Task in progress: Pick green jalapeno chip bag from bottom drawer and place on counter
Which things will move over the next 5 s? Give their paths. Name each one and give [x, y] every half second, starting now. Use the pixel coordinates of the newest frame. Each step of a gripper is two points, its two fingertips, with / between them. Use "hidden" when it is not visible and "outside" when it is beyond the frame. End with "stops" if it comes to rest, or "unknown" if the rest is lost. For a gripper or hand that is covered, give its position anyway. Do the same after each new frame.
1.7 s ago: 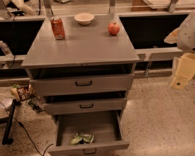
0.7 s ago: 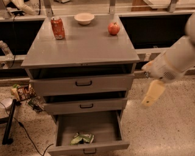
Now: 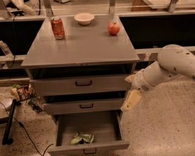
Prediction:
robot gripper with yellow fingers: [122, 110]/[126, 79] [119, 113]/[124, 84] [114, 120]/[119, 94] [109, 128]/[115, 105] [107, 130]/[113, 109] [105, 133]/[112, 113] [102, 138]/[108, 123] [94, 142]/[101, 128] [89, 142]/[96, 129] [85, 143]/[92, 129] [81, 143]/[87, 130]

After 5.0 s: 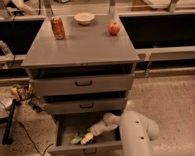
green jalapeno chip bag: [82, 139] [80, 139] [83, 137] [90, 134] [100, 130] [105, 122] [107, 118] [107, 117] [108, 115] [110, 107] [112, 90]
robot gripper with yellow fingers: [81, 143]/[87, 130] [80, 141]/[82, 134] [83, 137]/[84, 133] [91, 133]/[92, 131] [101, 129]/[102, 127] [106, 121]/[107, 118] [108, 118]/[109, 114] [109, 116]/[111, 113] [111, 114]/[112, 110] [114, 108]/[115, 103] [117, 92]/[119, 85]

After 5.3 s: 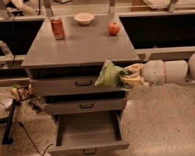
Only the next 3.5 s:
green jalapeno chip bag: [114, 76] [113, 73] [113, 63] [106, 52] [103, 40] [101, 34] [99, 34] [99, 39]
robot gripper with yellow fingers: [120, 78]/[122, 70] [119, 74]/[121, 67] [117, 62]/[120, 55] [108, 51]/[112, 43] [105, 39]/[109, 31] [103, 32]/[106, 25] [100, 32]/[102, 25] [106, 42]/[111, 16]

